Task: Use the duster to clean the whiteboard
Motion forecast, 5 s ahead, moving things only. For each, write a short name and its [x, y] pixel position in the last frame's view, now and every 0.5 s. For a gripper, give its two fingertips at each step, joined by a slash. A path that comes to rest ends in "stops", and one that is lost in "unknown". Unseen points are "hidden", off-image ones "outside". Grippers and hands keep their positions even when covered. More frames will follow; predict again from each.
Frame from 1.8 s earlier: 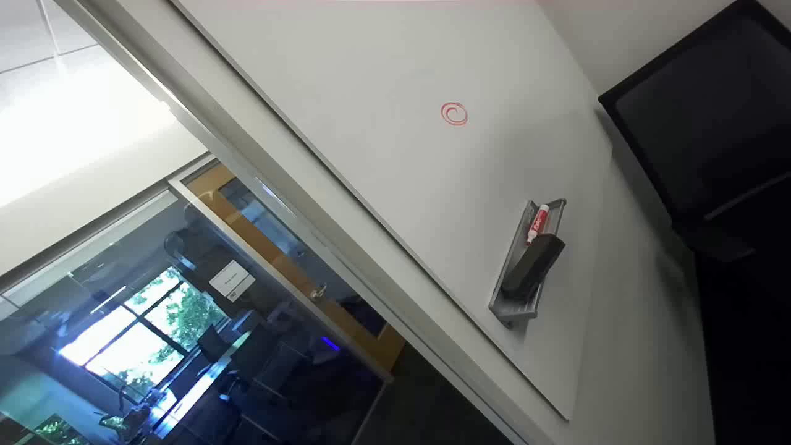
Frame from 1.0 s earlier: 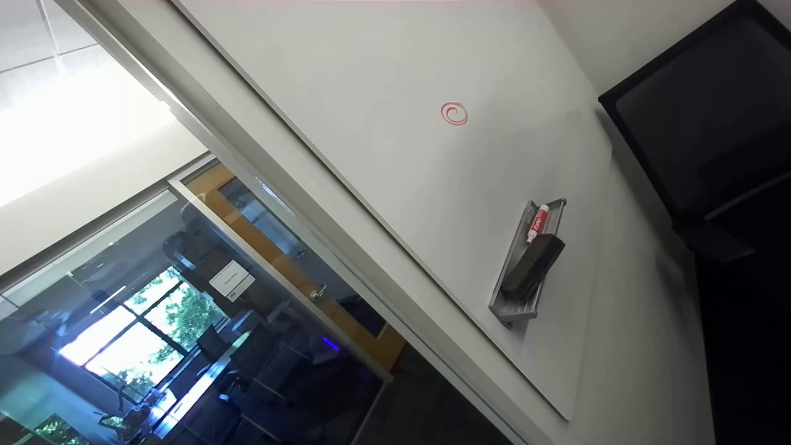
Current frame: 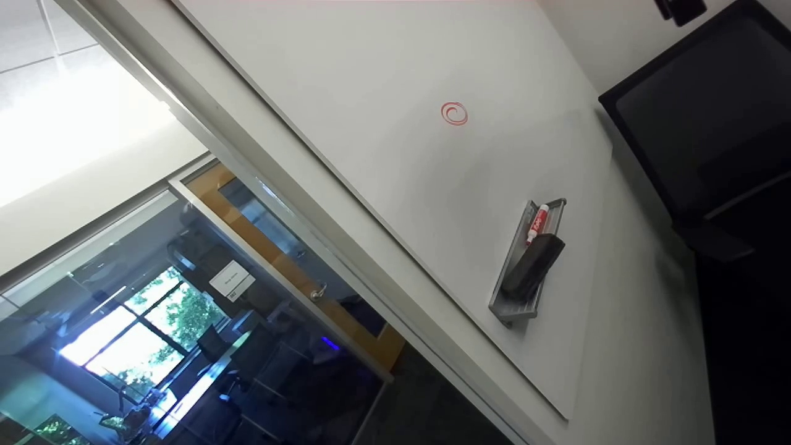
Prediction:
gripper: [669, 17]/[687, 21] [574, 77]/[608, 79] [532, 135]/[571, 142] [514, 179]/[546, 188] [513, 181]/[545, 191] [504, 200]/[536, 213] [517, 216]/[548, 229] [513, 230]/[545, 245] [513, 235]/[544, 250] [520, 237]/[550, 251] [523, 239]/[553, 253]

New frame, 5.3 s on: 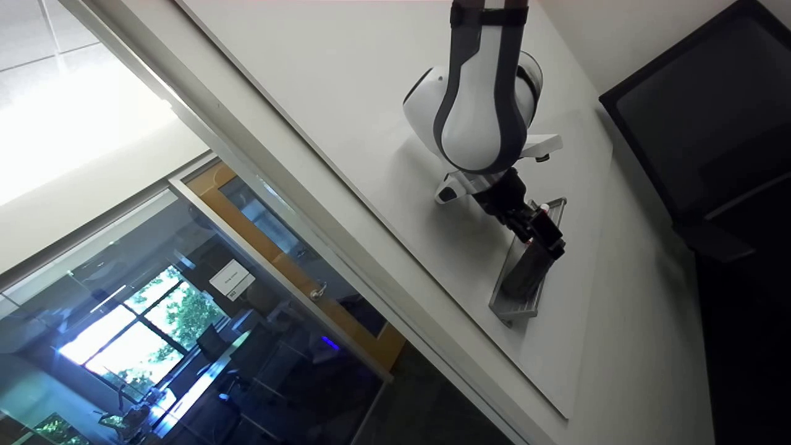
black whiteboard duster: [533, 267] [533, 267] [533, 269] [531, 260] [527, 237] [518, 220] [503, 223] [508, 204] [515, 164] [508, 124] [488, 85]
gripper: [525, 241]/[555, 254] [531, 246]/[561, 259] [538, 250]/[558, 260] [534, 242]/[552, 254] [526, 212]/[538, 229] [528, 195]/[531, 215] [515, 207]/[511, 227] [524, 192]/[516, 213] [534, 150]/[517, 167] [531, 124]/[507, 136] [502, 79]/[475, 85]

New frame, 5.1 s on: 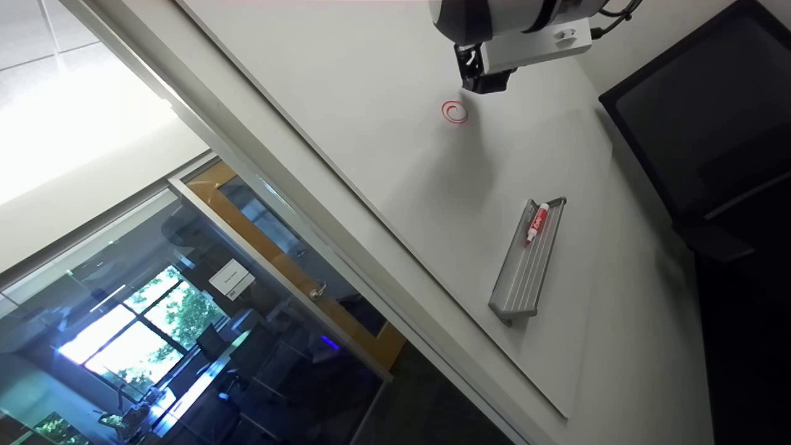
black whiteboard duster: [486, 80] [491, 85] [470, 98] [445, 98] [421, 107] [438, 102] [445, 102] [450, 104] [457, 107] [472, 121] [477, 124]
gripper: [501, 79]/[474, 85] [507, 85]/[479, 91] [485, 98]/[457, 98] [458, 106]/[430, 103] [429, 120]/[401, 113] [443, 118]/[417, 108] [459, 126]/[433, 117] [462, 121]/[437, 110] [460, 123]/[437, 110] [470, 132]/[448, 119] [490, 150]/[468, 138]

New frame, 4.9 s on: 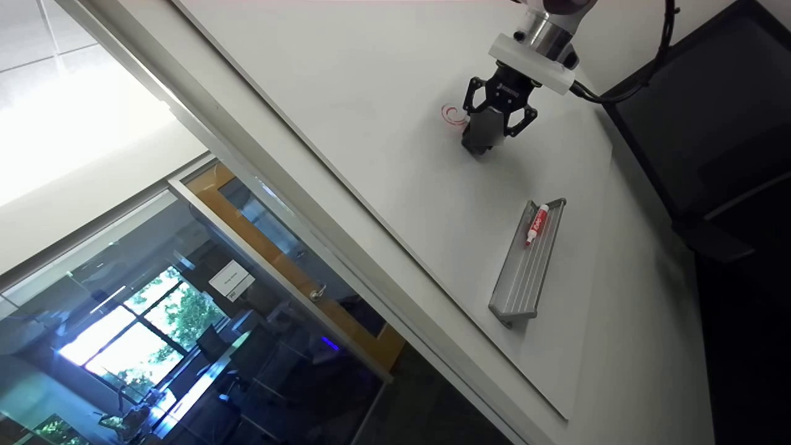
black whiteboard duster: [483, 131] [462, 106] [443, 86] [442, 85] [456, 102] [472, 122] [477, 128] [454, 108] [434, 92] [435, 97] [448, 114]
gripper: [488, 148]/[466, 135] [478, 135]/[457, 121] [442, 103]/[424, 84] [442, 104]/[425, 84] [458, 120]/[441, 101] [476, 141]/[458, 123] [480, 148]/[463, 130] [454, 126]/[437, 106] [428, 106]/[412, 84] [431, 113]/[415, 91] [452, 139]/[436, 119]

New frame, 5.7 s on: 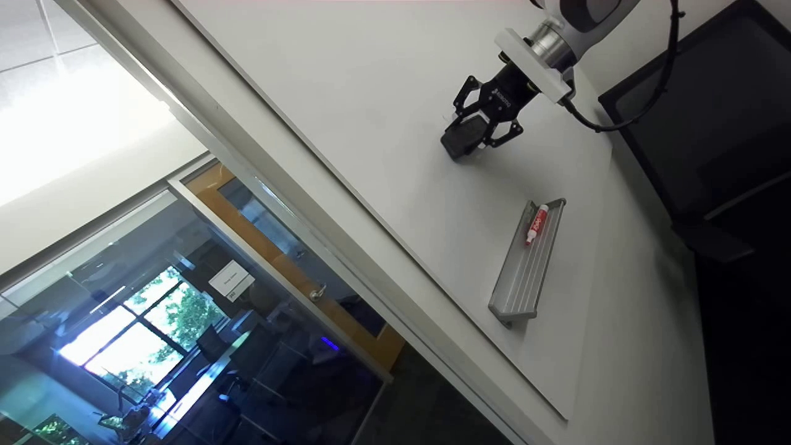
black whiteboard duster: [465, 136] [441, 103] [436, 92] [450, 107] [468, 134] [490, 147] [520, 146] [542, 169] [544, 192] [540, 201] [538, 217]
gripper: [466, 154]/[448, 135] [437, 117]/[420, 96] [432, 108]/[415, 87] [449, 125]/[433, 104] [469, 152]/[451, 133] [495, 166]/[473, 152] [533, 159]/[501, 153] [569, 179]/[530, 181] [562, 203]/[522, 209] [561, 206]/[521, 212] [557, 227]/[519, 234]

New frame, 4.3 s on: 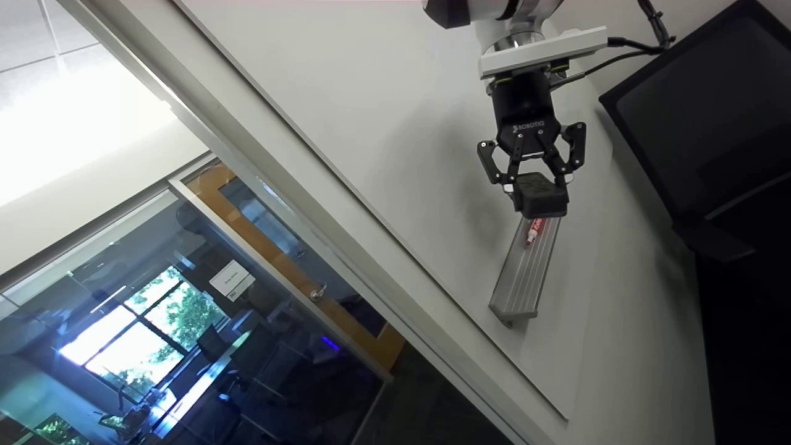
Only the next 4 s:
black whiteboard duster: [540, 197] [539, 207] [538, 229] [522, 241] [514, 247] [520, 247] [522, 242] [526, 245] [531, 247]
gripper: [561, 204]/[521, 210] [559, 216]/[520, 222] [559, 238]/[522, 245] [547, 256]/[513, 261] [532, 259]/[502, 261] [538, 259]/[508, 261] [538, 252]/[510, 254] [554, 247]/[511, 251] [536, 223]/[492, 227]

